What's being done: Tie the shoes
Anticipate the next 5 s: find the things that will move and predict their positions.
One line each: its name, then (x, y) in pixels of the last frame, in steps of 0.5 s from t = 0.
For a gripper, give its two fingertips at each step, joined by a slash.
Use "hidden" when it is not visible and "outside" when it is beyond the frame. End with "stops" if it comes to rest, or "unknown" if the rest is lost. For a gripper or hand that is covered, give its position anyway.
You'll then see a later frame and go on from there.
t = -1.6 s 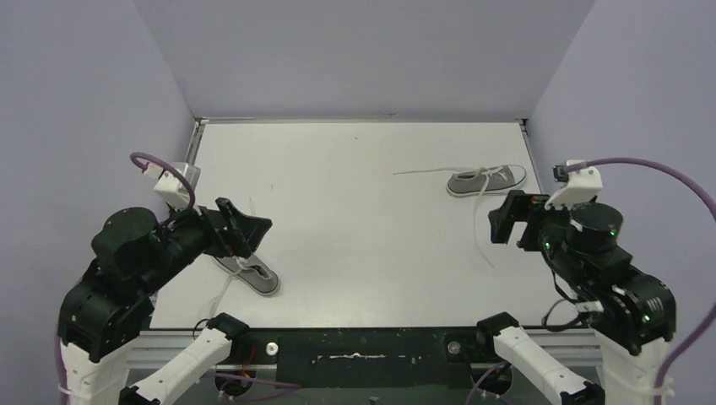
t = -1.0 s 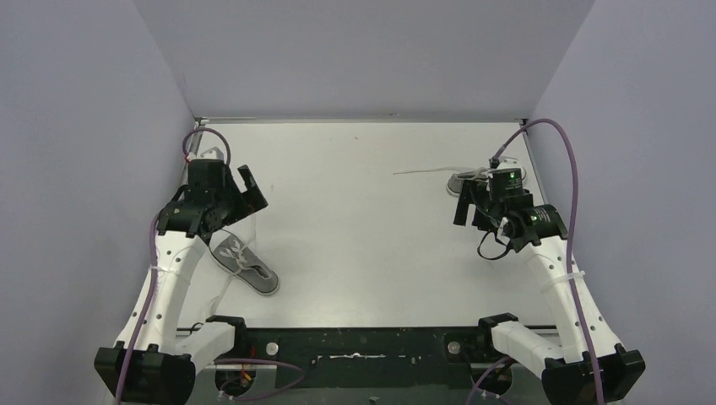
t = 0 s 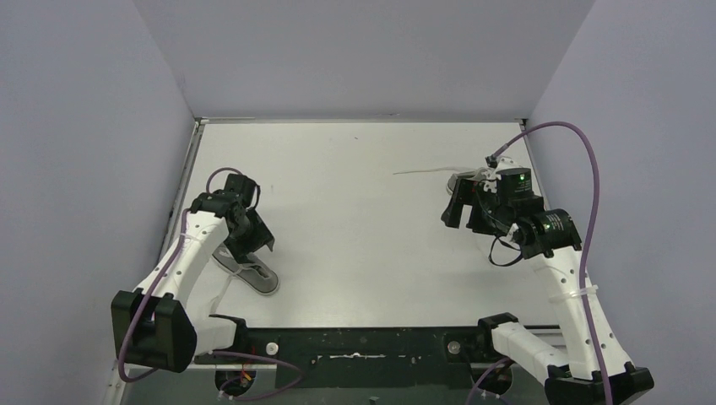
grey sneaker with white laces: (243, 263) (262, 261) (282, 260) (318, 259) (324, 259) (324, 257) (323, 257) (323, 257) (330, 255) (361, 246) (368, 248)
robot's left gripper: (253, 261)/(269, 250) (261, 270)/(269, 264) (288, 267)/(289, 267) (340, 275)/(342, 275) (322, 265)/(344, 262) (264, 258)/(296, 256) (265, 278)/(296, 275) (276, 267)/(302, 245) (290, 266)/(310, 241) (339, 235)/(361, 220) (336, 219)/(364, 220)
robot's right gripper: (443, 216)/(480, 222) (443, 217)/(480, 222) (445, 217)/(483, 222) (425, 224)/(458, 230) (364, 218)/(393, 219) (313, 220)/(338, 214) (324, 226)/(331, 222) (357, 224)/(359, 224) (359, 232)/(361, 231) (400, 234)/(402, 233) (419, 250)/(421, 250)

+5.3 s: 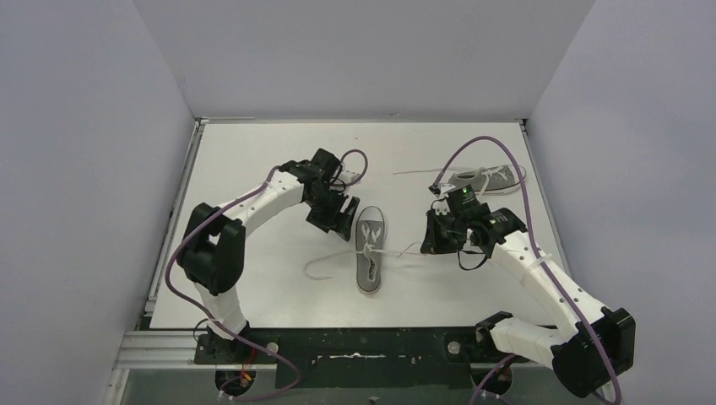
robot's left gripper: (329, 232)/(348, 240) (341, 257)/(354, 267) (355, 262)/(356, 263) (353, 252)/(354, 252) (367, 248)/(368, 249) (375, 241)/(376, 242) (381, 241)/(382, 242) (382, 241)/(384, 245) (385, 242)/(385, 243) (379, 245)/(380, 246) (377, 248)/(378, 249)
robot's right gripper: (422, 250)/(425, 250) (424, 248)/(426, 248) (424, 247)/(426, 247) (423, 254)/(425, 254) (405, 239)/(407, 239) (395, 229)/(397, 229) (391, 220)/(393, 221) (390, 221)/(392, 221) (389, 221)/(391, 221) (354, 208)/(356, 208) (338, 237)/(342, 238)

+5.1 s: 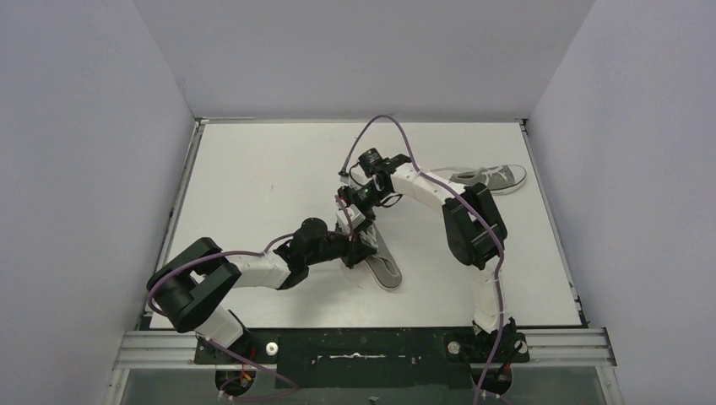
grey sneaker with white laces: (377, 251) (370, 251) (360, 253) stops
robot's left gripper: (376, 249)/(377, 249) (365, 238)/(366, 238) (364, 239)/(365, 238) (360, 246)/(361, 245) (368, 241)/(369, 240) (363, 241)/(364, 240) stops
robot's right gripper: (336, 234)/(344, 236) (389, 220)/(411, 223) (354, 267)/(370, 258) (390, 234)/(408, 237) (352, 261)/(368, 255) (345, 254)/(358, 252) (344, 255)/(346, 254) (373, 244)/(376, 243) (369, 269)/(383, 258) (347, 277)/(363, 262) (354, 263)/(357, 260)

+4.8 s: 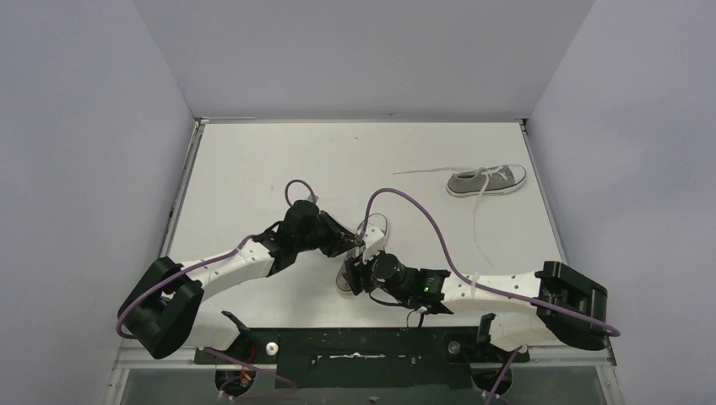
robot's left gripper: (362, 241)/(363, 240) (366, 244)/(367, 243) (366, 243)/(366, 242) (361, 249)/(366, 243) (336, 236)/(352, 238) (364, 231)/(368, 247) (372, 236)/(372, 247) (367, 245)/(367, 247) stops
robot's right gripper: (344, 272)/(360, 261) (380, 252)/(383, 250) (390, 239)/(393, 238) (392, 237)/(394, 235) (390, 239)/(392, 238) (389, 234)/(391, 233) (390, 235)/(392, 234) (386, 228)/(388, 227) (376, 222)/(377, 222) (385, 245)/(401, 239) (370, 239)/(386, 223)

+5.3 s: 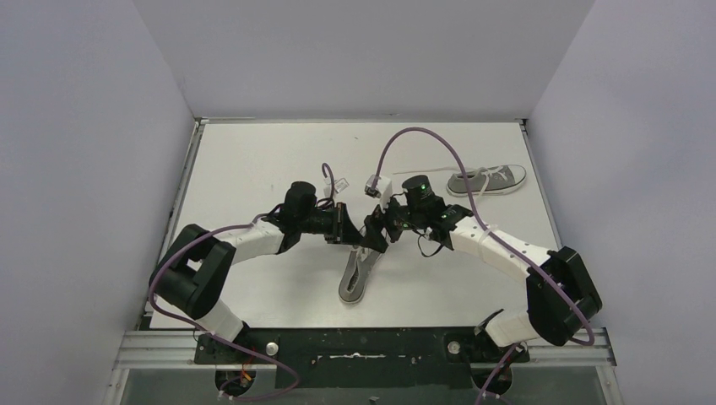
robot's right gripper: (361, 243)/(372, 223) (356, 249)/(368, 237) (361, 248)/(363, 247) (378, 249)/(384, 245) (384, 225)/(397, 216) (381, 238)/(390, 228) (381, 231)/(382, 230) (362, 236)/(364, 236) (362, 249)/(364, 251) (365, 248)/(366, 250) (366, 254)/(372, 258)

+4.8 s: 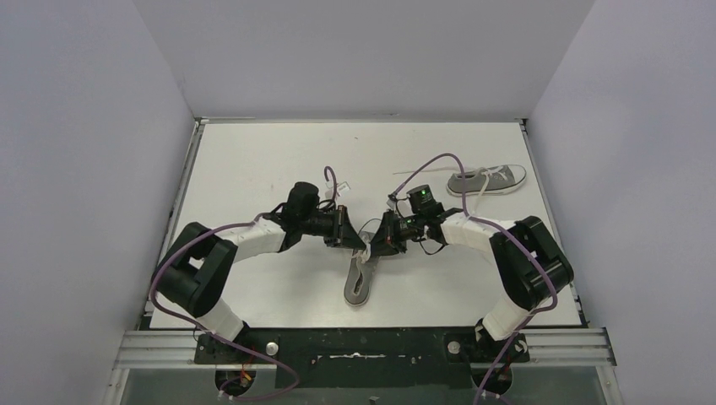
robot's right gripper: (363, 253)/(365, 254) (377, 246)/(388, 250) (362, 256)/(379, 257) (377, 253)/(384, 253) (374, 253)/(386, 250) (360, 254)/(368, 251) (353, 251)/(360, 248) (360, 256)/(368, 253) (367, 258)/(376, 254) (371, 260)/(375, 258) (371, 252)/(373, 252)

